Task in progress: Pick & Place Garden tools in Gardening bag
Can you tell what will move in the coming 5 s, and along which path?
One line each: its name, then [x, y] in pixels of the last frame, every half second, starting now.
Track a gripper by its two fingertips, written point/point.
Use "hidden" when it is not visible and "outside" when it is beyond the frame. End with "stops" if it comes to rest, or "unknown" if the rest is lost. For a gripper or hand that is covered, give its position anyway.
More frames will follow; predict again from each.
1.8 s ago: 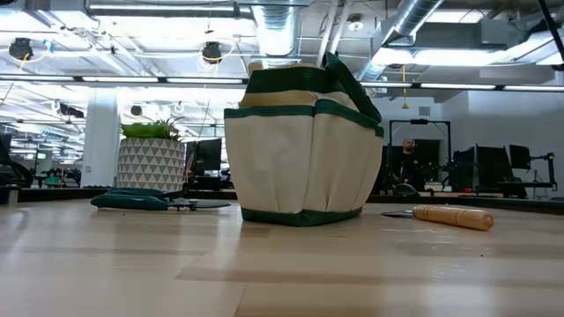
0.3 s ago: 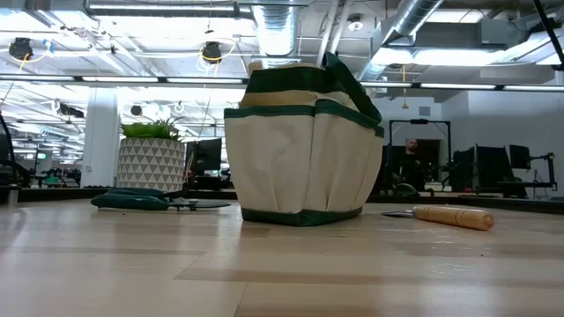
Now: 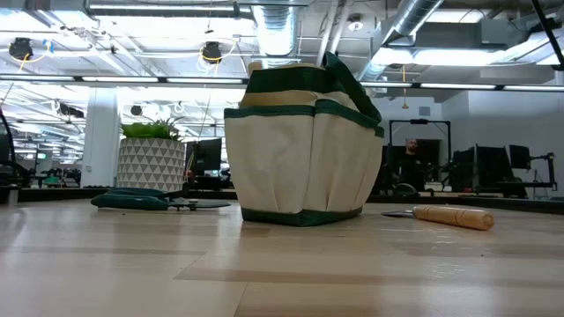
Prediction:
wooden-handled hand rake: hidden hidden hidden hidden [174, 6] [189, 14] [232, 16] [241, 54] [237, 56] [233, 58] [236, 72]
robot's left gripper: outside outside outside outside outside [196, 2]/[195, 1] [245, 7]/[245, 6] [252, 51]/[252, 51] [247, 56]/[246, 55] [237, 48]/[237, 47] [244, 70]/[243, 69]
robot's right gripper: outside outside outside outside outside outside outside outside outside outside [370, 76]/[370, 76]

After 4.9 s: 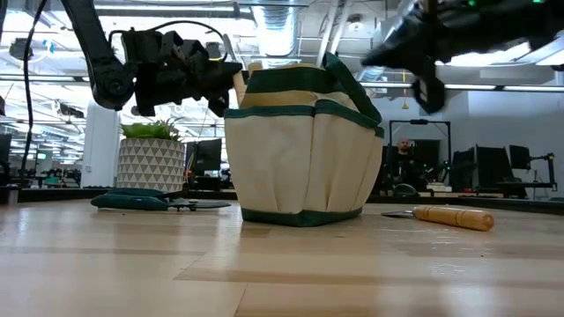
wooden-handled hand rake: [236, 71] [237, 73] [238, 76] [234, 75] [230, 73] [232, 73] [235, 71] [243, 73] [251, 80] [255, 85] [259, 82]
robot's left gripper: [243, 69]/[243, 69] [245, 71]/[244, 70] [245, 72]/[245, 71] [239, 81]/[238, 80] [240, 73]/[240, 72] [241, 74]/[240, 72] [246, 70]/[246, 68] [260, 90]/[259, 89] [266, 92]/[265, 91] [268, 88]/[268, 87] [271, 87]/[271, 86]
robot's right gripper: [360, 58]/[360, 58] [384, 128]/[384, 128] [349, 154]/[349, 154] [335, 142]/[335, 142] [372, 172]/[372, 172] [348, 153]/[348, 153] [339, 150]/[339, 150] stops

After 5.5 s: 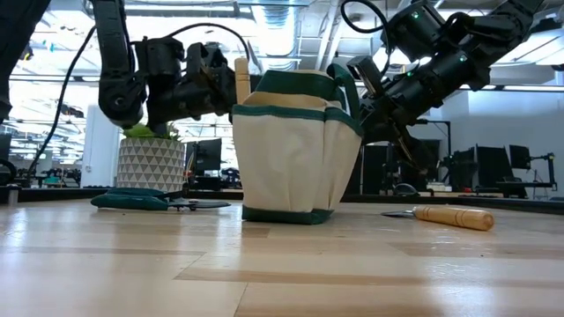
wooden-handled hand rake: [260, 80] [265, 84] [271, 87] hidden hidden hidden hidden hidden hidden hidden hidden
robot's left gripper: [274, 83]/[273, 82] [275, 85]/[275, 84] [287, 94]/[287, 93] [286, 111]/[285, 110] [281, 134]/[280, 133] [277, 121]/[273, 113] [258, 62]/[251, 45] [271, 30]/[271, 30] [288, 68]/[288, 68] [276, 53]/[276, 53] outside
robot's right gripper: [336, 146]/[336, 146] [336, 146]/[336, 146] [332, 140]/[332, 140] [331, 138]/[331, 138] [326, 131]/[326, 131] [326, 131]/[326, 131] [321, 121]/[321, 121] [320, 117]/[320, 117] [320, 117]/[320, 117] [328, 110]/[328, 110] [416, 122]/[416, 122]

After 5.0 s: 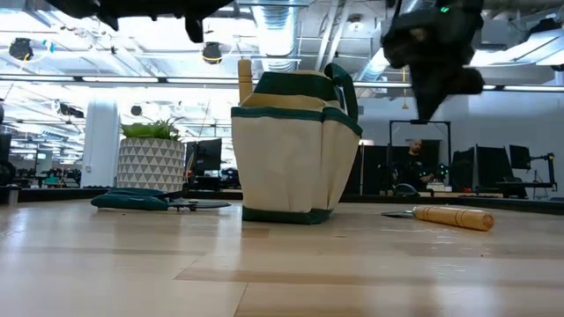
canvas gardening bag with green trim: [293, 144] [293, 144] [288, 144] [285, 144] [285, 144] [284, 144] [284, 144] [280, 144] [275, 144] [270, 144] [268, 145]
narrow wooden-handled trowel: [442, 217] [442, 217] [442, 217] [446, 218] [454, 218] [421, 157] [369, 95] [348, 87] [334, 91] [322, 100] [319, 120]
robot's left gripper: outside outside outside outside outside outside outside [225, 4]/outside stops
robot's right gripper: [416, 122]/[416, 122] [461, 155]/[419, 154] [451, 206]/[407, 201] [471, 224]/[426, 218] [449, 228]/[438, 226] [367, 134]/[363, 135] [345, 54]/[346, 57] [333, 22]/[334, 26] [324, 34]/[325, 38] [308, 66]/[309, 69] [303, 90]/[304, 94]

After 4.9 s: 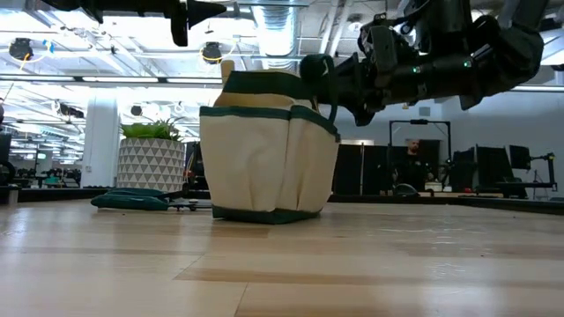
canvas gardening bag with green trim: [268, 144] [270, 145] [270, 145] [270, 145] [270, 145] [270, 145] [270, 145] [265, 146] [260, 147] [254, 147] [246, 148]
wide wooden-handled trowel: hidden hidden hidden hidden hidden hidden hidden hidden hidden [304, 52] [291, 48]
robot's right gripper: [303, 90]/[304, 93] [308, 73]/[310, 82] [323, 35]/[324, 48] [459, 94]/[468, 107] outside outside outside [387, 73]/[391, 78] [304, 17]/[307, 22] outside/[298, 2] outside

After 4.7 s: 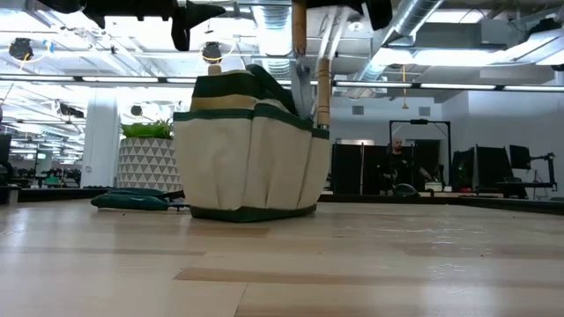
narrow wooden-handled trowel: [323, 119] [317, 117] [318, 116] [324, 119] [331, 123] [335, 125] [334, 125] [330, 124] [323, 124] [316, 124] [313, 124]
wide wooden-handled trowel: [300, 58] [284, 40] [260, 22] [269, 25] [283, 31] [312, 53] [288, 54] [274, 70] [268, 90] [262, 109] [259, 120]
robot's right gripper: outside/[294, 3] outside outside outside outside outside outside [278, 8]/[283, 12] [266, 32]/[270, 36] [246, 60]/[251, 64] [250, 84]/[258, 89]

